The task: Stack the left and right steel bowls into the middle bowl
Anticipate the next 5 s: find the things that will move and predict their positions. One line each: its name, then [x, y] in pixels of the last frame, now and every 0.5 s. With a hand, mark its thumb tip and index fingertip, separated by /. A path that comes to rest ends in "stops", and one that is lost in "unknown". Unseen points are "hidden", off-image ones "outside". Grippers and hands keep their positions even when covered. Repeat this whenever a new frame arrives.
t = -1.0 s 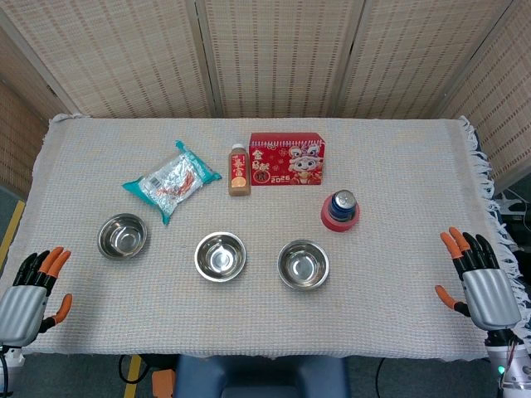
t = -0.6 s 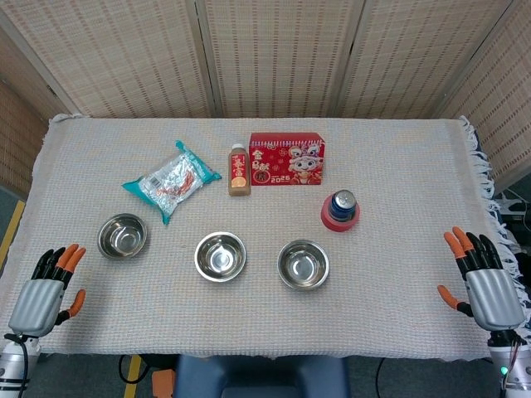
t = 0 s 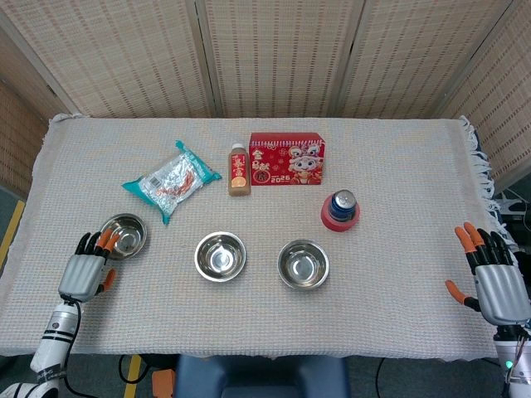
steel bowl: [123, 236] [123, 236] [130, 226] [179, 230] [218, 253] stops
steel bowl: [303, 265] [303, 265] [303, 265] [303, 265] [303, 265] [303, 265] [303, 265] [303, 265] [295, 255] [239, 250] [221, 254]
left robot hand: [113, 271]/[117, 235] [116, 250]/[114, 223] [122, 236]/[117, 211] [167, 240]/[166, 215] [206, 261]/[210, 236] [197, 282]/[214, 250] [113, 283]/[119, 244] [73, 279]/[70, 238] [66, 279]/[61, 238] [59, 280]/[53, 238] [55, 282]/[48, 239]
right robot hand: [448, 283]/[457, 229] [447, 283]/[456, 229] [447, 284]/[455, 230] [448, 287]/[457, 232] [451, 288]/[460, 233] [441, 289]/[446, 235] [360, 297]/[339, 261] [321, 293]/[300, 247] [300, 265]/[287, 236] [246, 257]/[230, 230] [256, 269]/[230, 234]

